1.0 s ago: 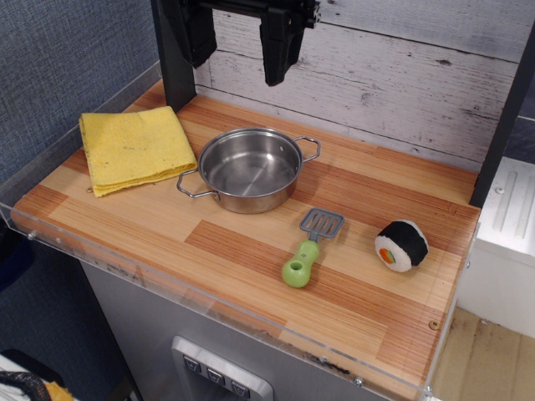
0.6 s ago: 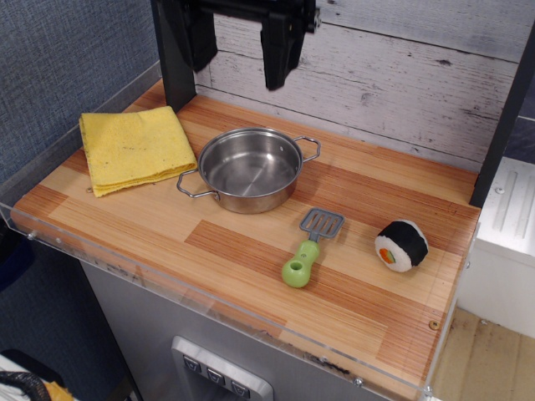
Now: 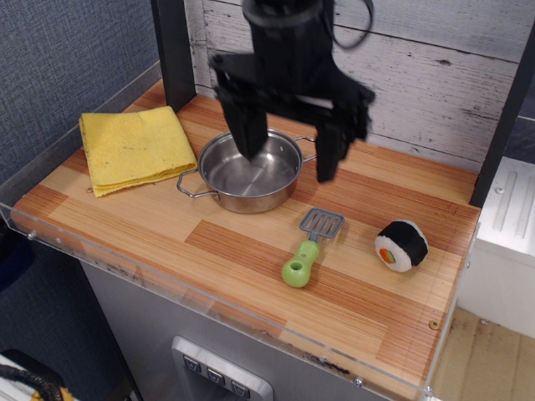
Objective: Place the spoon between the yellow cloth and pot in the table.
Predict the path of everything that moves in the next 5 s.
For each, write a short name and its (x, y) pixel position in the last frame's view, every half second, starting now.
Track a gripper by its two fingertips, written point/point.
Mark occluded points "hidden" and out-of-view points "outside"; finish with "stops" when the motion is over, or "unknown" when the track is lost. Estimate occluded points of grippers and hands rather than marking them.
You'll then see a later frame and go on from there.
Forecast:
green-handled grey spatula: (311, 247) (311, 247) (311, 247) (308, 247) (303, 251) (295, 187) (265, 102) (238, 85) (215, 102) (220, 126) (218, 122)
black robot gripper: (250, 159)/(325, 181) (263, 220)/(331, 245) (265, 252)/(325, 278) (280, 266)/(317, 280) (280, 273)/(311, 286) (272, 207)/(303, 217) (242, 120)/(273, 128) (216, 103)/(244, 110) (192, 119)/(220, 125) (199, 143)/(228, 147) (196, 136)/(240, 139)

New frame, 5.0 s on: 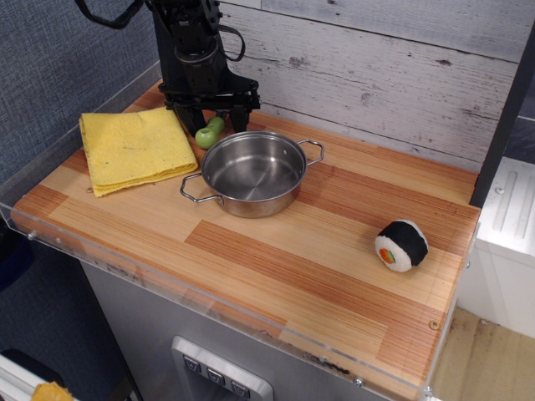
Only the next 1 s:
black robot gripper: (196, 136)/(240, 139) (187, 140)/(236, 137) (178, 90)/(236, 85)

